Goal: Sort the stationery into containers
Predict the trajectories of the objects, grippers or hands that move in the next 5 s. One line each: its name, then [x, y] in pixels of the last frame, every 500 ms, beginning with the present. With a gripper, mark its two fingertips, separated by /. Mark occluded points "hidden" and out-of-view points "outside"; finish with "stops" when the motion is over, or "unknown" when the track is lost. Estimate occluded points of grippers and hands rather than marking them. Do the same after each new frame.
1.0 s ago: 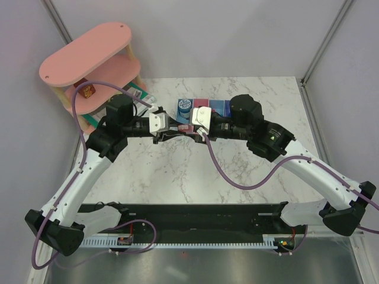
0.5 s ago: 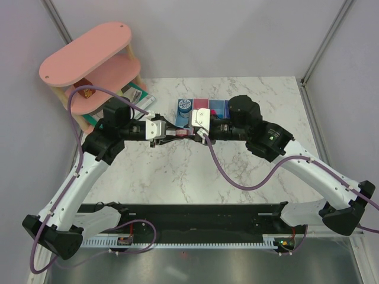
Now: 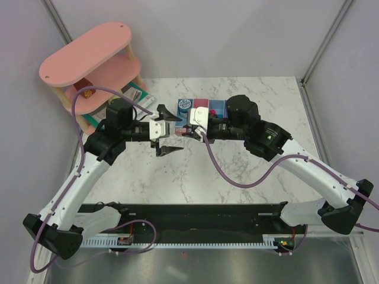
pink eraser: [182, 131] [216, 103] [232, 104] [233, 120] [232, 120] [231, 120] [232, 121] [232, 123] [233, 123] hidden hidden
robot's left gripper: [182, 121]/[183, 147] [139, 107]/[153, 124] [112, 87]/[131, 99] [110, 83]/[130, 92] [111, 81]/[130, 89] [112, 81]/[131, 89] [113, 81]/[132, 90] [116, 84]/[134, 92] [118, 88]/[136, 96] [117, 92]/[135, 100] [119, 95]/[136, 104]
robot's right gripper: [183, 133]/[183, 128] [213, 89]/[216, 86] [230, 108]/[232, 106] [233, 120]/[235, 119] [232, 120]/[234, 118] [230, 119]/[233, 117] [230, 122]/[234, 119] [230, 122]/[236, 117] [238, 99]/[238, 99] [232, 106]/[232, 106] [229, 112]/[229, 112]

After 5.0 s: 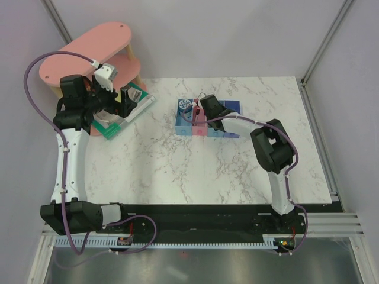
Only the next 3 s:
robot's left gripper: [118, 95]/[136, 103] [121, 97]/[138, 106] [121, 100]/[138, 109] [123, 102]/[140, 111] [122, 103]/[140, 113] [123, 115]/[141, 124] unknown
robot's right gripper: [229, 111]/[229, 111] [229, 112]/[229, 112] [223, 111]/[223, 111] [223, 110]/[223, 110] [222, 100]/[239, 84] [246, 113]/[264, 100] unknown

